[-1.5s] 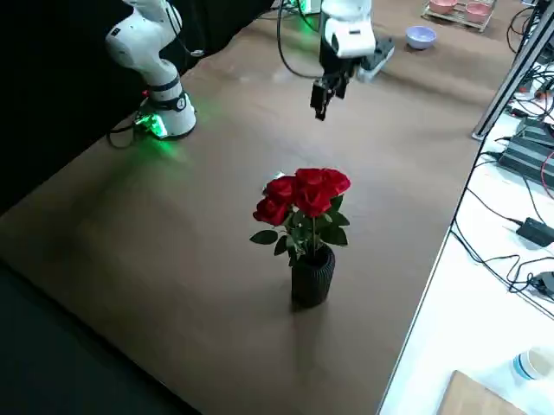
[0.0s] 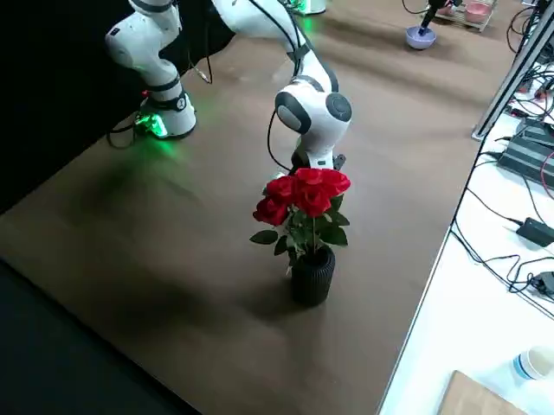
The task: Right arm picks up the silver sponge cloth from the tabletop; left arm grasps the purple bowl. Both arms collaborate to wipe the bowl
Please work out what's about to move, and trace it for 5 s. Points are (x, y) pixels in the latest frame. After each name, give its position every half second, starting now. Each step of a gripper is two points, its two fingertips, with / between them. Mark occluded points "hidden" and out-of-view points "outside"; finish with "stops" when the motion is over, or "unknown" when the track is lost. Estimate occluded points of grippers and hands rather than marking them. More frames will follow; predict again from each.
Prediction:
silver sponge cloth: (282, 188) (283, 185) (283, 182) (300, 171) (316, 148) (333, 119) (349, 90) (357, 84) (361, 86) (365, 88) (367, 89)
purple bowl: (421, 37) (421, 37) (421, 36) (407, 43) (395, 55) (384, 71) (373, 86) (370, 91) stops
robot's left gripper: (421, 32)/(425, 26) (422, 31)/(423, 30) (424, 30)/(424, 30) (411, 37)/(412, 37) (386, 50)/(386, 49) (369, 69)/(369, 68) (370, 80)/(370, 80) (368, 85)/(369, 85) stops
robot's right gripper: (286, 189)/(295, 177) (284, 188)/(291, 179) (287, 184)/(287, 184) (304, 177)/(304, 176) (331, 156)/(331, 155) (349, 127)/(349, 127) (355, 92)/(355, 92) (371, 71)/(371, 71) (368, 84)/(369, 84) (366, 90)/(366, 90) (362, 96)/(362, 96)

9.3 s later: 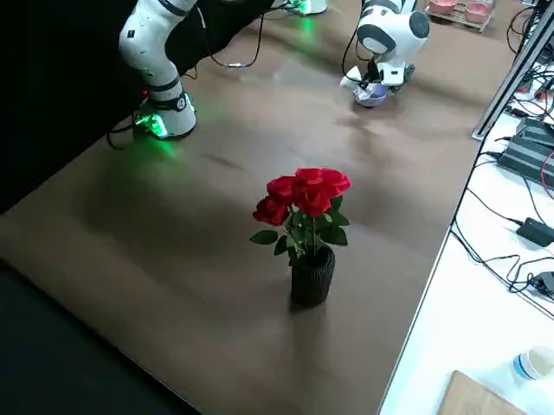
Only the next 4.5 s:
silver sponge cloth: (359, 83) (356, 119) (337, 145) (317, 170) hidden hidden hidden hidden hidden hidden
purple bowl: (370, 94) hidden hidden (435, 29) (434, 31) (430, 36) (428, 40) stops
robot's left gripper: (371, 85)/(371, 85) (395, 70)/(395, 70) (429, 37)/(429, 37) (439, 23)/(439, 23) (433, 28)/(433, 28) (435, 31)/(438, 28) outside outside outside outside
robot's right gripper: (361, 86)/(361, 86) (360, 120)/(360, 120) (325, 166)/(326, 166) (310, 182)/(310, 181) (306, 191)/(310, 186) (330, 187)/(342, 167) (355, 116)/(370, 91) (310, 60)/(330, 38) (303, 60)/(322, 39) (303, 59)/(322, 38)

